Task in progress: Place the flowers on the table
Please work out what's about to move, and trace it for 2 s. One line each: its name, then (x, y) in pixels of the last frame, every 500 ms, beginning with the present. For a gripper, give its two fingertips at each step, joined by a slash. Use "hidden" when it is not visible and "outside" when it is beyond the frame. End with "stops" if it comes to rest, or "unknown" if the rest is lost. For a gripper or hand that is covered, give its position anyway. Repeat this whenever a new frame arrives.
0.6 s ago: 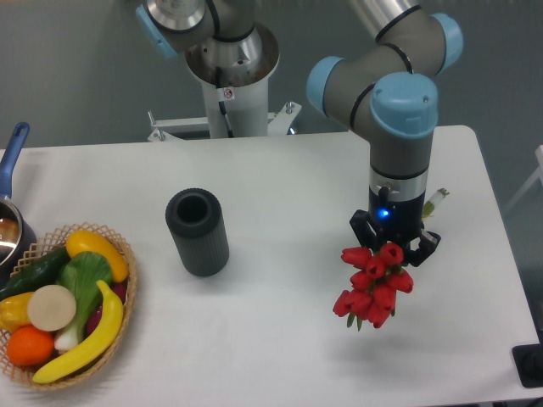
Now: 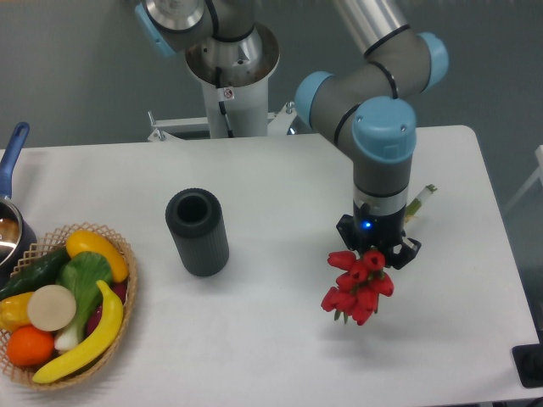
red tulip bouquet: (370, 269) (352, 279) (359, 306) (372, 315) (372, 315)
gripper: (379, 270)/(373, 267) (364, 281)/(347, 273) (373, 293)/(336, 274) (376, 290)/(333, 268) (402, 289)/(357, 269)

